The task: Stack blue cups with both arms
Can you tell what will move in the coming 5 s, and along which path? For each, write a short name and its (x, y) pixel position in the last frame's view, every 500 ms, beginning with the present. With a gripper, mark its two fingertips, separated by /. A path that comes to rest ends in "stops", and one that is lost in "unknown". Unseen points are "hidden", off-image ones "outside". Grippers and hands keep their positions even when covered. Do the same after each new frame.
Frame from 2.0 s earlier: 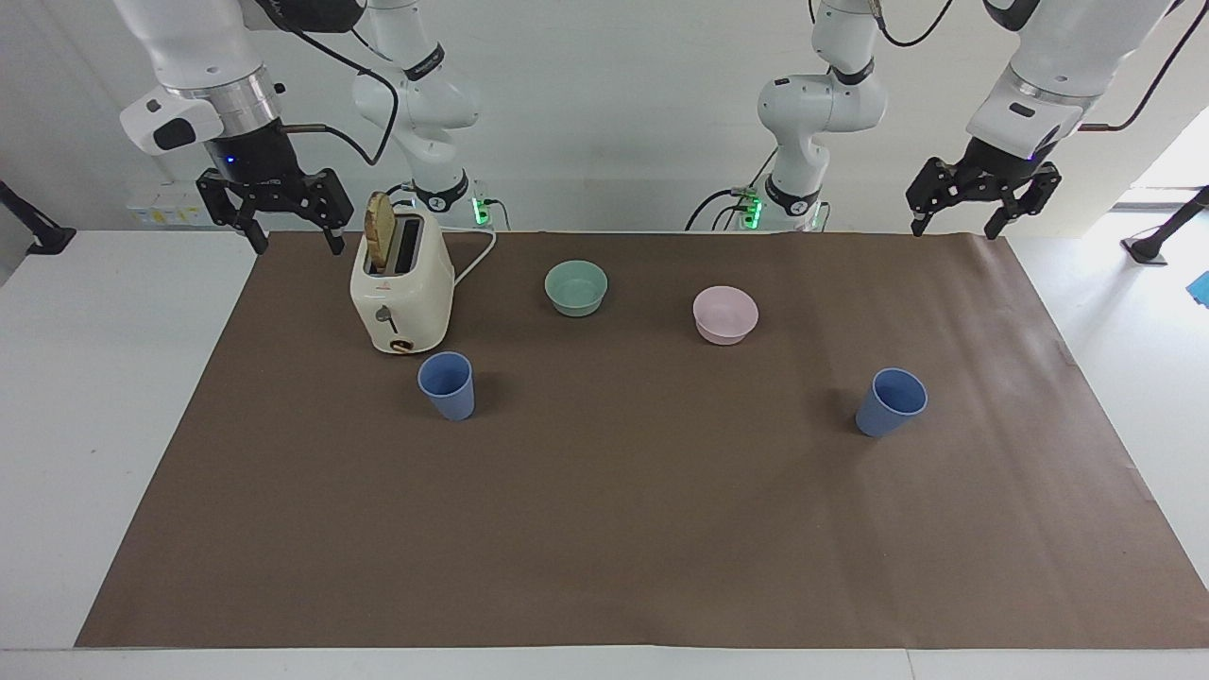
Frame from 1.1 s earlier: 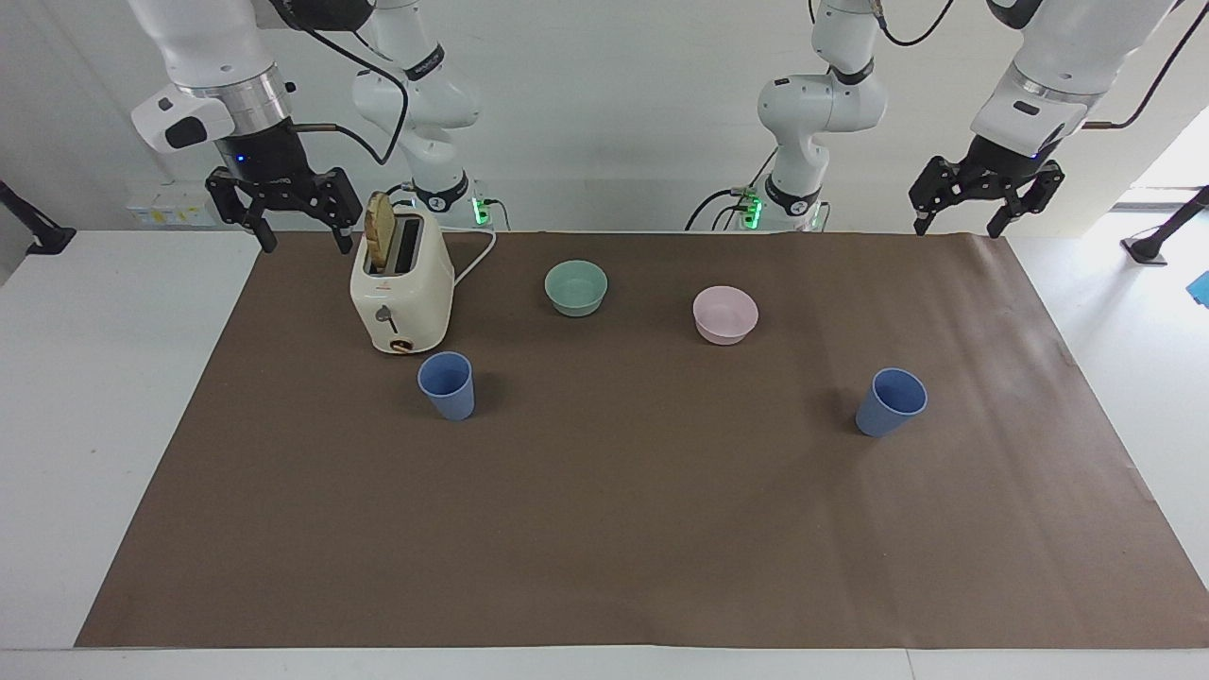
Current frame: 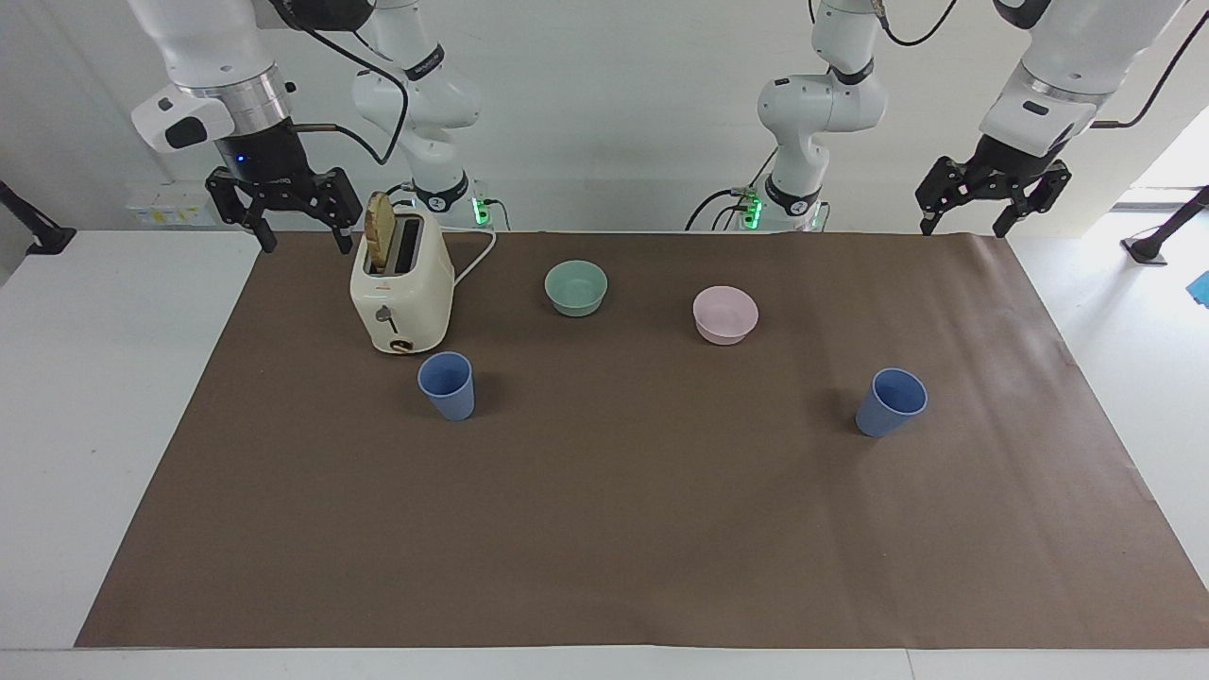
robot's left gripper: (930, 230)/(998, 231) (930, 230)/(998, 231) (930, 230)/(998, 231) (930, 230)/(998, 231) (930, 230)/(998, 231) (930, 230)/(998, 231) (930, 230)/(998, 231) (930, 230)/(998, 231) (926, 231)/(994, 233) (925, 286)/(990, 292) (919, 357)/(980, 364)

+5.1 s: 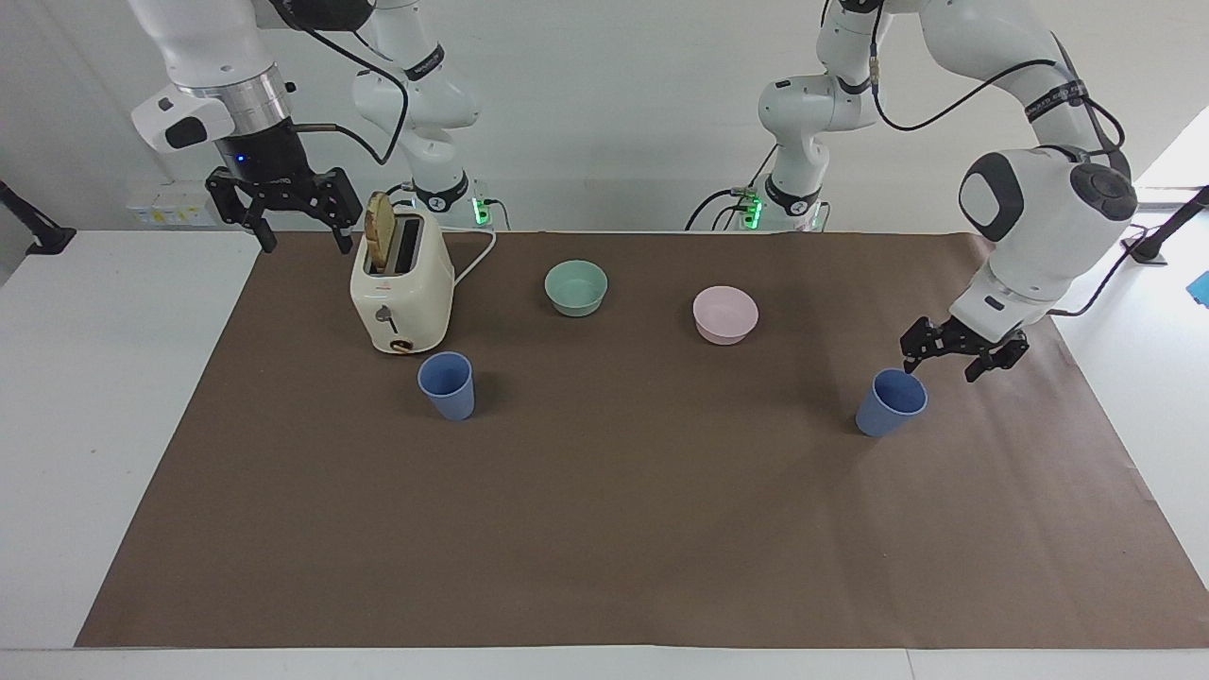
blue cup: (890, 402) (890, 402) (888, 402) (870, 398) (806, 387) (718, 379) (699, 379) stops
robot's left gripper: (913, 368)/(971, 376) (896, 399)/(943, 404) (907, 405)/(916, 406) (904, 402)/(906, 402) (815, 391)/(817, 391) (732, 381)/(734, 381) (713, 384)/(718, 384) (696, 378)/(741, 381) (761, 352)/(818, 355) (869, 297)/(933, 306) (929, 244)/(999, 251)
robot's right gripper: (274, 249)/(345, 250) (274, 249)/(345, 250) (274, 249)/(345, 250) (274, 249)/(345, 250) (274, 249)/(345, 250) (274, 249)/(345, 250) (274, 249)/(345, 250) (286, 252)/(355, 252) (328, 302)/(391, 300) (369, 364)/(426, 362) (387, 389)/(441, 387)

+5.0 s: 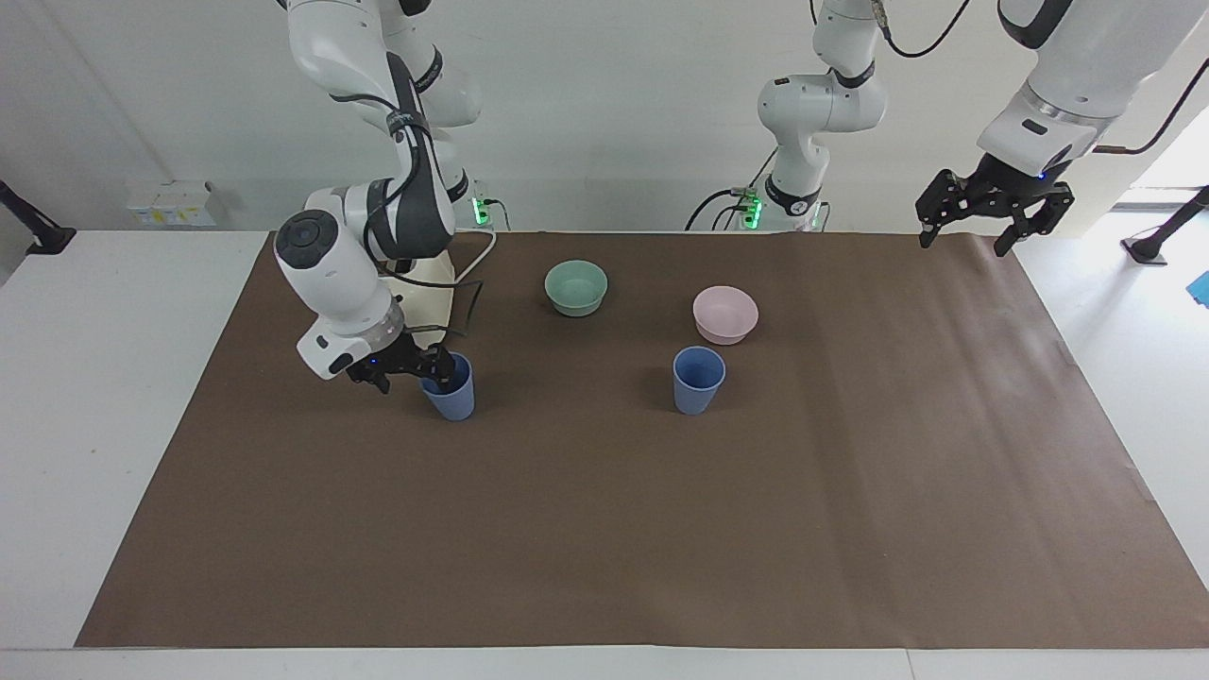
blue cup: (446, 385) (446, 385) (455, 383) (467, 367) (526, 338) (611, 329) (675, 335) (702, 348) (710, 345) (704, 349) (701, 355)
robot's right gripper: (388, 389)/(442, 387) (414, 392)/(456, 389) (435, 393)/(437, 392) (436, 370)/(439, 370) (498, 340)/(500, 340) (575, 322)/(577, 322) (653, 337)/(656, 337) (677, 351)/(680, 351) (683, 349)/(685, 348) (678, 350)/(681, 350) (674, 357)/(676, 357)

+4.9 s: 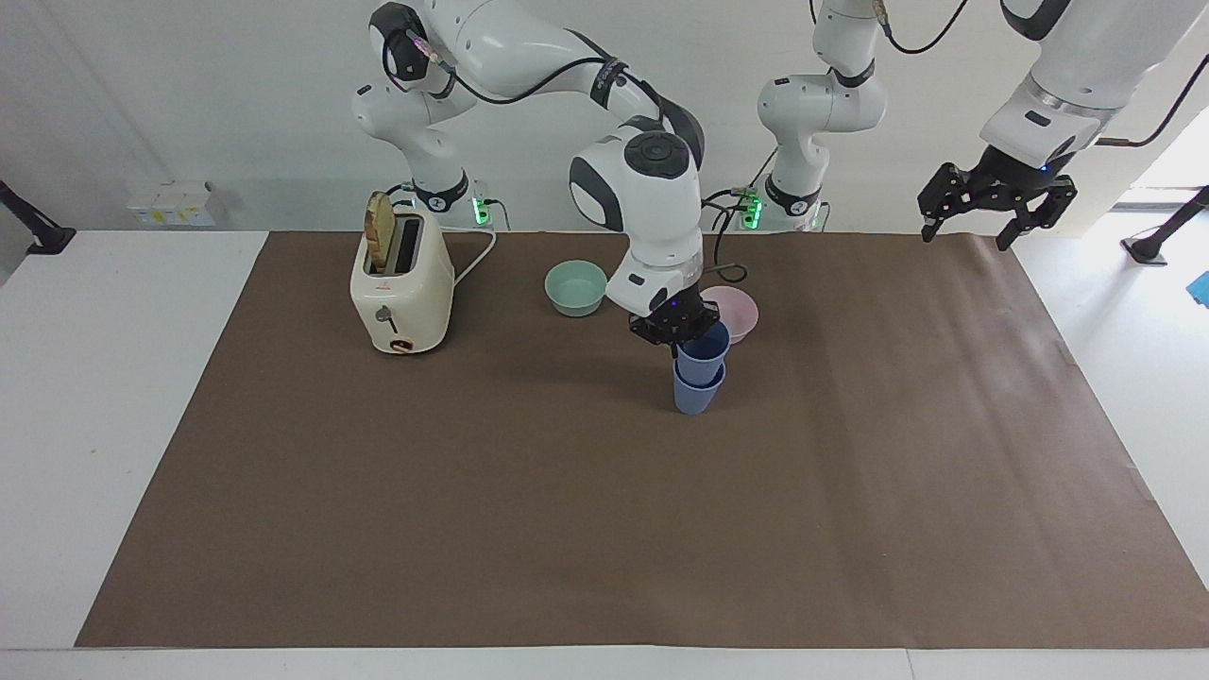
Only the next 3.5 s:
robot's right gripper: (676, 354)/(678, 354) (668, 363)/(682, 361) (639, 367)/(694, 361) (550, 371)/(611, 366) (454, 339)/(521, 334) (363, 295)/(436, 294) (303, 279)/(375, 283) (291, 276)/(359, 281)

